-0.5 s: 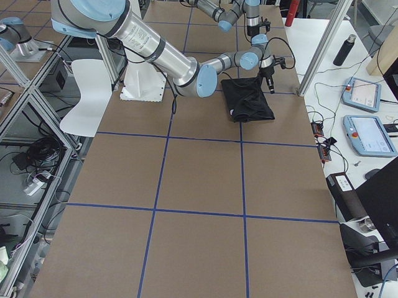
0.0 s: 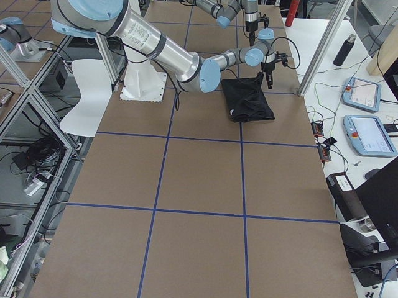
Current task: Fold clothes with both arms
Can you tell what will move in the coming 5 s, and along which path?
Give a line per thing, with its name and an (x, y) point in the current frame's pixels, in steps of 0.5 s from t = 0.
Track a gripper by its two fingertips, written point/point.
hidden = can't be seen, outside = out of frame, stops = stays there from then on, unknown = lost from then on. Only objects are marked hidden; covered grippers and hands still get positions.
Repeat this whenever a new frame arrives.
robot's left gripper: (252, 46)/(251, 52) (247, 30)/(244, 36) (244, 8)/(240, 15) outside/(232, 3) outside outside outside stops
robot's right gripper: (269, 86)/(270, 89) (260, 85)/(262, 95) (245, 98)/(250, 109) (233, 122)/(239, 136) (219, 149)/(225, 165) (203, 169)/(207, 188) (198, 171)/(201, 191) (194, 176)/(196, 197) (191, 180)/(193, 202) stops

